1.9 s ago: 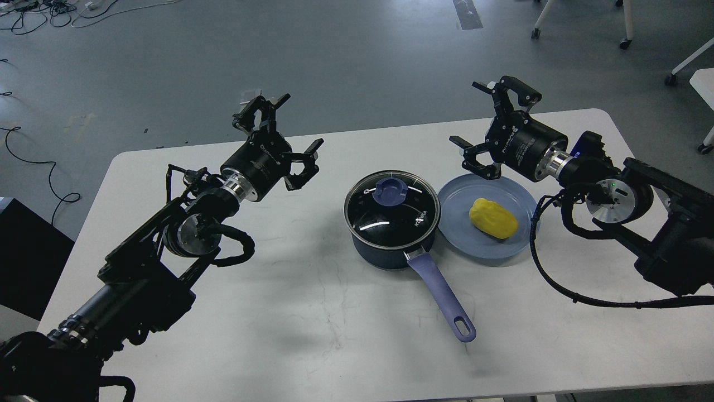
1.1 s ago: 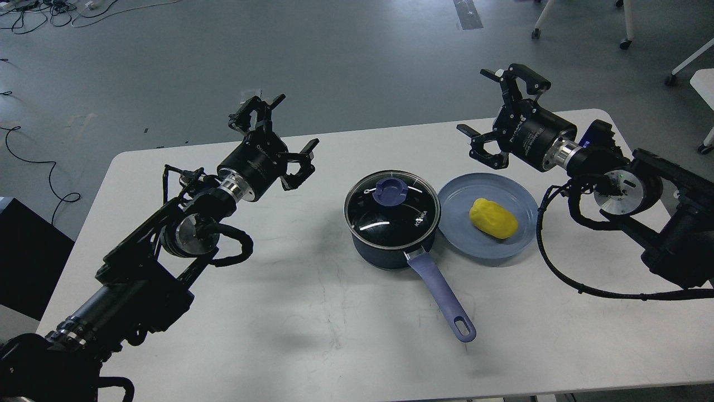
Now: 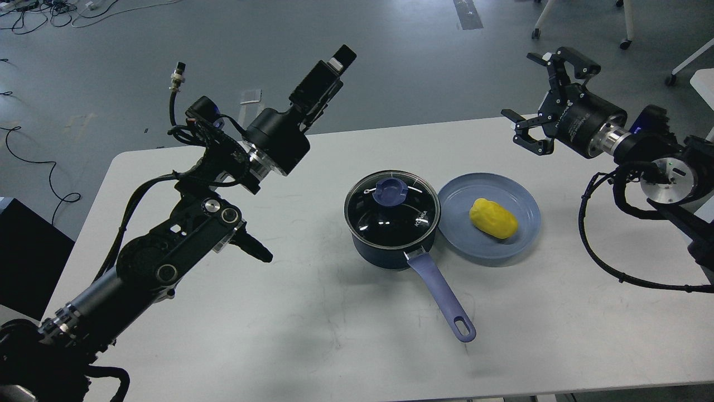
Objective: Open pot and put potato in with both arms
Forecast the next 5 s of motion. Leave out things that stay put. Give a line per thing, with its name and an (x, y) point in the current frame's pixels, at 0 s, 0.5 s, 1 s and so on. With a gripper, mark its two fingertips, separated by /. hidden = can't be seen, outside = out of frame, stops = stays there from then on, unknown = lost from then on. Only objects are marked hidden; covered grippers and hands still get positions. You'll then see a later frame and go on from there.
glass lid with blue knob: (392, 208) (392, 208) (393, 208) (394, 208) (397, 210) (399, 212) (399, 212) (399, 212) (390, 173) (340, 140) (297, 194)
robot's left gripper: (348, 50)/(339, 76) (427, 194)/(398, 158) (413, 202)/(385, 169) (418, 206)/(389, 175) (426, 210)/(405, 187) (422, 212)/(397, 184) (424, 205)/(397, 175) (424, 210)/(404, 187) (415, 189)/(404, 177) (344, 121)/(332, 110) (264, 201)/(251, 193)
robot's right gripper: (529, 60)/(505, 111) (553, 55)/(525, 105) (564, 50)/(536, 101) (565, 54)/(536, 104) (566, 56)/(538, 106) (569, 57)/(540, 106) (571, 56)/(542, 105) (574, 60)/(545, 109) stops

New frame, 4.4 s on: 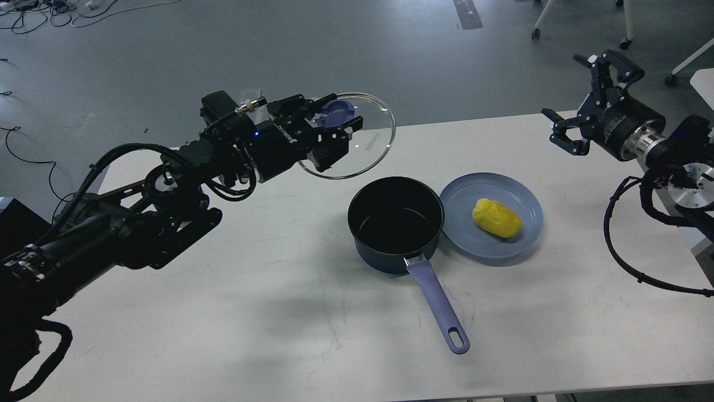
glass lid with blue knob: (345, 134) (302, 188) (261, 239) (265, 242) stops
yellow potato: (496, 219) (496, 219) (496, 219) (496, 219) (496, 219) (496, 219) (496, 218) (496, 215) (453, 189) (397, 188) (393, 217)
robot's left gripper: (359, 118)/(347, 107) (268, 196)/(256, 187) (277, 229)/(256, 215) (280, 232)/(248, 216) (228, 74)/(226, 109) (244, 62)/(266, 108) (251, 70)/(272, 116) (239, 70)/(261, 115) (240, 73)/(262, 119) (240, 70)/(262, 116) (241, 77)/(262, 121)
robot's right gripper: (574, 62)/(545, 110) (570, 63)/(542, 111) (571, 64)/(543, 113) (575, 58)/(546, 107) (538, 57)/(552, 88) (520, 198)/(546, 177) (494, 217)/(516, 195) (486, 225)/(490, 220) (464, 156)/(467, 152) (372, 228)/(387, 188) (366, 181)/(394, 157)

